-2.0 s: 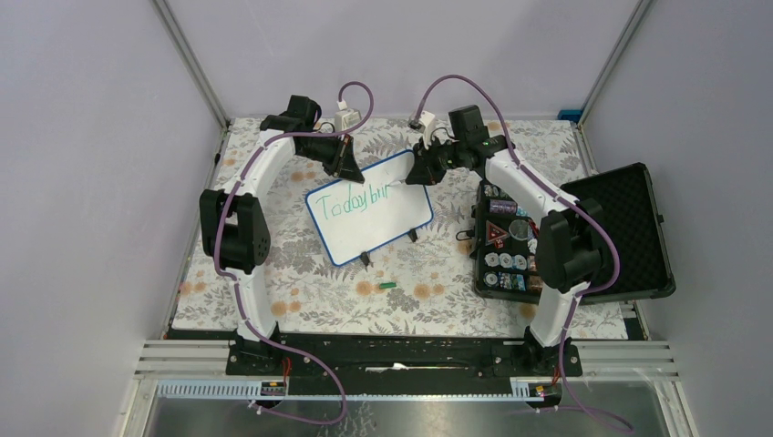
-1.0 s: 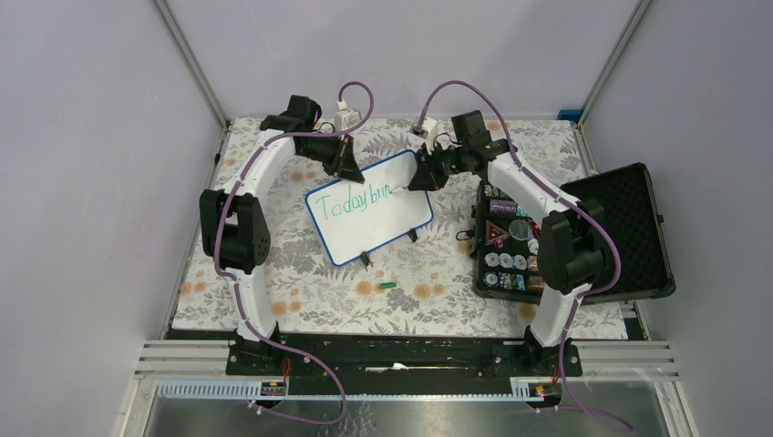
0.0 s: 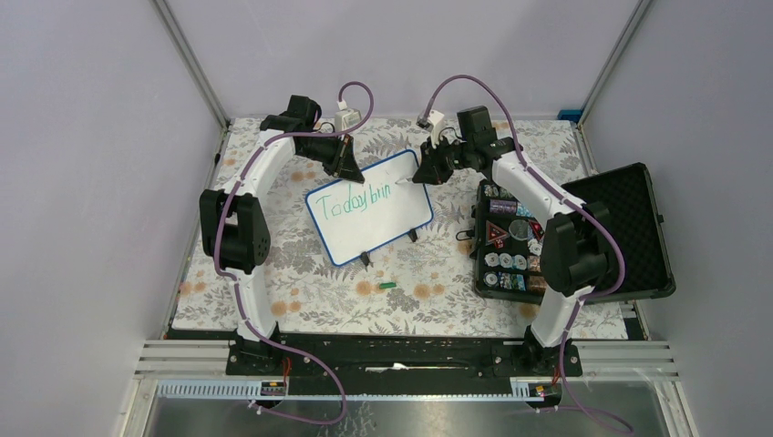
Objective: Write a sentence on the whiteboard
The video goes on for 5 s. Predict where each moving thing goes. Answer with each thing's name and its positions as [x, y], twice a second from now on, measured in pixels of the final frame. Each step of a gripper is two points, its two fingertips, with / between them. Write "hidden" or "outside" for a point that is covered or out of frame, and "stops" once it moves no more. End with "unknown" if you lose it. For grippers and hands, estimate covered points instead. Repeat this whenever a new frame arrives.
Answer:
robot's right gripper: [414, 179]/[415, 178] [413, 176]/[414, 175] [410, 178]/[411, 177] [410, 182]/[411, 180] [411, 187]/[412, 185] [414, 185]/[415, 184] [414, 178]/[415, 177] [414, 178]/[415, 177] [415, 187]/[416, 186] [412, 194]/[414, 192] [406, 194]/[408, 193]

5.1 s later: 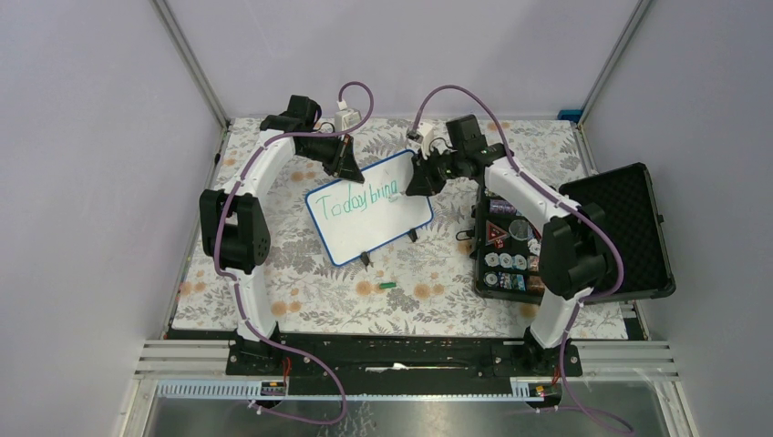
white marker with green tip: [403, 193] [417, 181] [422, 178] [421, 177] [418, 179] [416, 181] [411, 182] [411, 182] [412, 184] stops
robot's right gripper: [407, 192]/[409, 190] [421, 180]/[422, 178] [428, 177]/[429, 176] [427, 175]/[428, 174] [421, 179]/[422, 178] [419, 180]/[420, 179] [415, 181]/[416, 180] [415, 181]/[416, 180] [416, 183]/[418, 182] [420, 185]/[422, 184] [421, 188]/[422, 187]

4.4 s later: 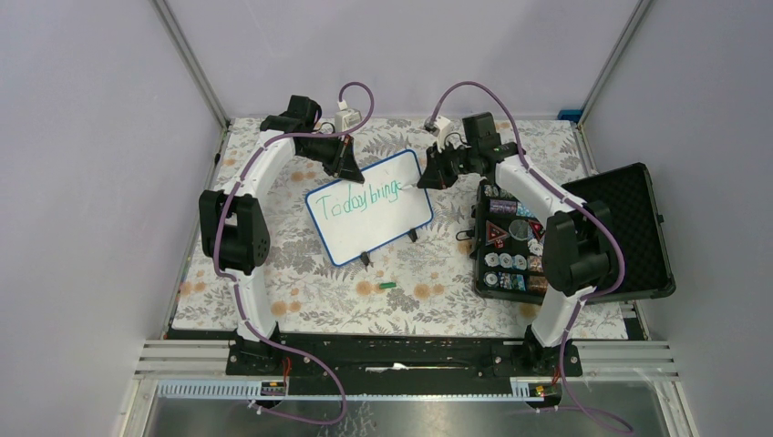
white marker with green tip: [414, 186] [414, 189] [413, 192] [413, 192] [410, 196] [391, 208] [382, 218] [377, 225] stops
robot's left gripper: [364, 180]/[364, 181] [364, 180]/[364, 181] [364, 180]/[364, 181] [364, 180]/[364, 181] [347, 179]/[355, 184] [324, 187]/[332, 191] [325, 189]/[330, 191] stops
robot's right gripper: [419, 184]/[420, 183] [421, 188]/[423, 187] [417, 191]/[419, 189] [416, 192]/[418, 190] [416, 193]/[417, 192] [394, 208]/[395, 206] [383, 227]/[384, 225] [380, 225]/[381, 223] stops

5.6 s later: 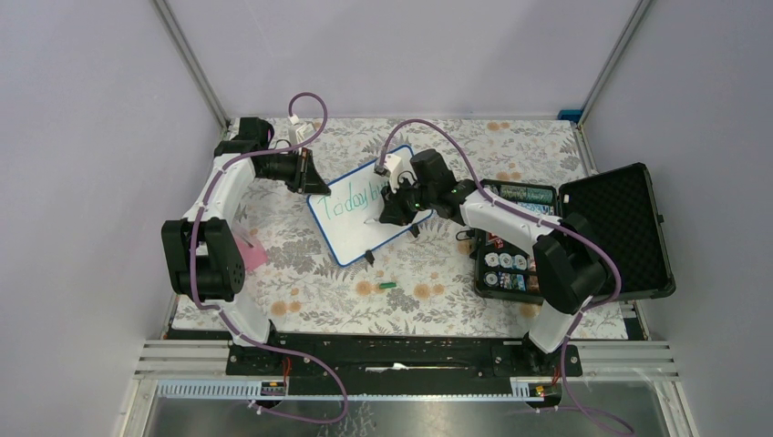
robot's right gripper: [381, 219]/[382, 217] [378, 215]/[379, 213] [377, 217]/[378, 215] [375, 220]/[376, 219] [378, 227]/[379, 225] [382, 224]/[383, 223] [381, 218]/[382, 216] [381, 216]/[381, 214] [383, 222]/[384, 220] [383, 229]/[385, 227] [378, 234]/[379, 233]

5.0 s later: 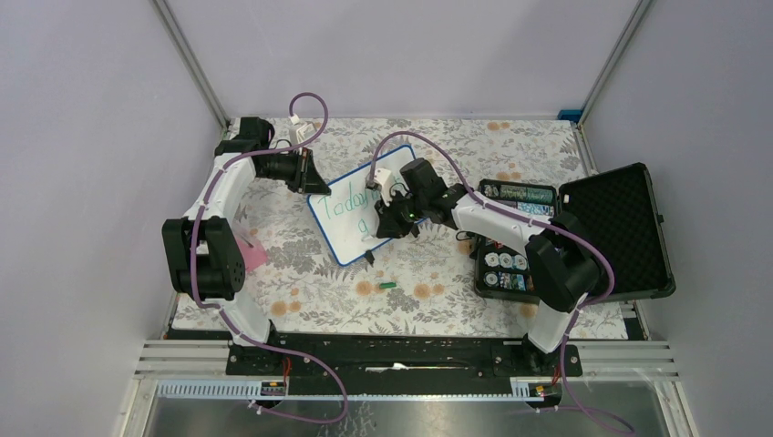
white marker with green tip: [373, 235] [385, 217] [384, 215] [383, 217] [381, 215] [377, 217] [379, 219] [381, 221] [381, 221] [381, 218] [382, 215]
robot's right gripper: [378, 235]/[379, 233] [389, 217]/[391, 215] [388, 213]/[389, 212] [387, 216]/[388, 214] [385, 214]/[387, 212] [381, 216]/[382, 215] [383, 220]/[384, 218] [385, 219]/[386, 218] [386, 219]/[387, 217] stops

